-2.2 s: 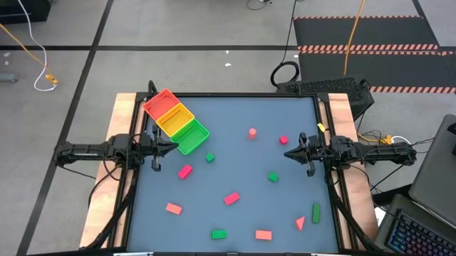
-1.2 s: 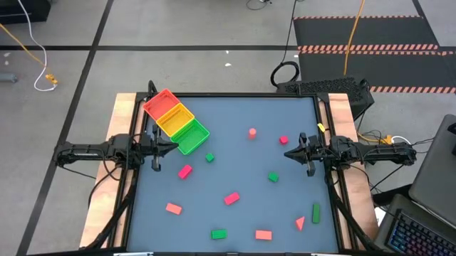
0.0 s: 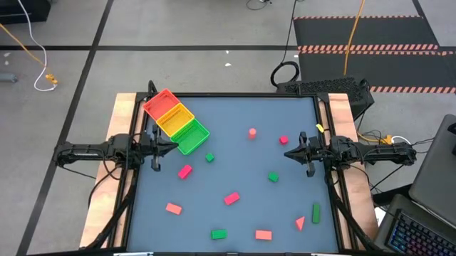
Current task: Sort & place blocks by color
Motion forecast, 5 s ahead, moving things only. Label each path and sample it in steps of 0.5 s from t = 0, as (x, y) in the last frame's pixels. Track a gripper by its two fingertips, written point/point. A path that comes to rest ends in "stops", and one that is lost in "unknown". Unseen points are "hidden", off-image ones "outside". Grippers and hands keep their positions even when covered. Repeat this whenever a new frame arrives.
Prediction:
robot's left gripper: (179, 145)/(179, 145) (179, 145)/(179, 145) (180, 144)/(179, 147) (191, 144)/(192, 156) (185, 154)/(190, 164) (181, 166)/(190, 177) (181, 168)/(187, 177) (187, 173)/(187, 173) (185, 172)/(186, 175) (183, 164)/(187, 176) (182, 165)/(186, 174)
robot's right gripper: (284, 156)/(284, 156) (285, 151)/(285, 151) (285, 149)/(285, 149) stops

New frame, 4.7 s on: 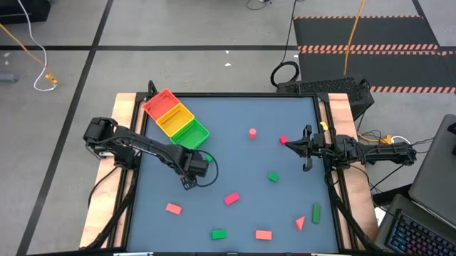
robot's left gripper: (183, 164)/(189, 176) (183, 167)/(185, 173) (188, 166)/(189, 172) (167, 119)/(171, 124) (153, 99)/(158, 102) (155, 99)/(161, 103) (153, 101)/(165, 109) (177, 130)/(183, 140) (180, 170)/(181, 183) (176, 191)/(175, 205) (175, 203)/(173, 217)

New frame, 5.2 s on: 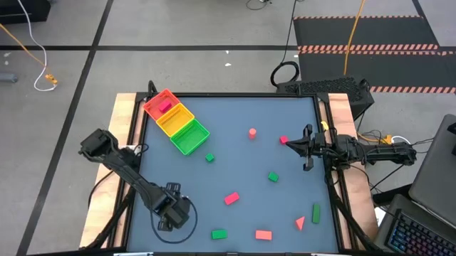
robot's left gripper: (175, 202)/(173, 215) (176, 202)/(174, 208) (183, 178)/(184, 183) (187, 144)/(190, 149) (186, 132)/(190, 137) (187, 132)/(193, 140) (201, 136)/(206, 146) (210, 155)/(211, 166) (210, 150)/(210, 161) (207, 153)/(212, 162) (206, 155)/(211, 164)

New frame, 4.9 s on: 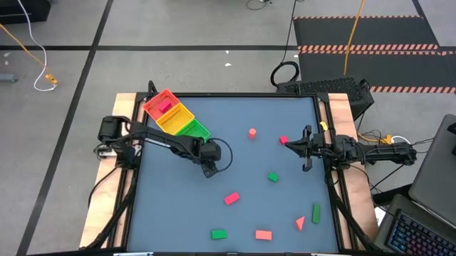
robot's left gripper: (205, 155)/(211, 164) (207, 154)/(213, 163) (208, 154)/(211, 159) (208, 149)/(210, 154) (180, 119)/(184, 123) (176, 118)/(180, 122) (172, 116)/(182, 125) (195, 122)/(204, 133) (224, 144)/(226, 155) (234, 135)/(237, 146) (235, 127)/(237, 139)
robot's right gripper: (285, 146)/(285, 146) (285, 146)/(285, 146) (285, 146)/(285, 146) (285, 146)/(285, 146) (285, 146)/(285, 146) (285, 146)/(285, 146) (285, 146)/(285, 146) (285, 146)/(285, 146) (285, 143)/(285, 143) (280, 134)/(284, 127) (277, 133)/(284, 127)

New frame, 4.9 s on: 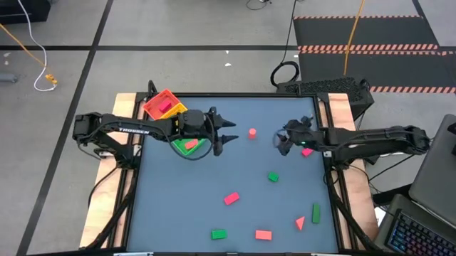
small magenta cube: hidden hidden hidden hidden hidden (283, 139) (281, 138) (279, 137) (277, 135) (265, 133) (258, 143)
robot's left gripper: (235, 126)/(238, 137) (232, 137)/(233, 149) (230, 148)/(229, 160) (229, 147)/(228, 159) (229, 147)/(229, 159) (228, 147)/(228, 160) (228, 148)/(227, 160) (228, 147)/(227, 159) (228, 147)/(227, 159) (228, 145)/(227, 158) (237, 148)/(236, 161)
robot's right gripper: (277, 133)/(283, 127) (282, 142)/(289, 138) (281, 142)/(288, 137) (282, 143)/(288, 139) (284, 139)/(284, 139) (280, 142)/(285, 137) (279, 138)/(287, 129) (277, 142)/(282, 134) (273, 138)/(277, 133) (264, 135)/(266, 131) (257, 145)/(258, 140)

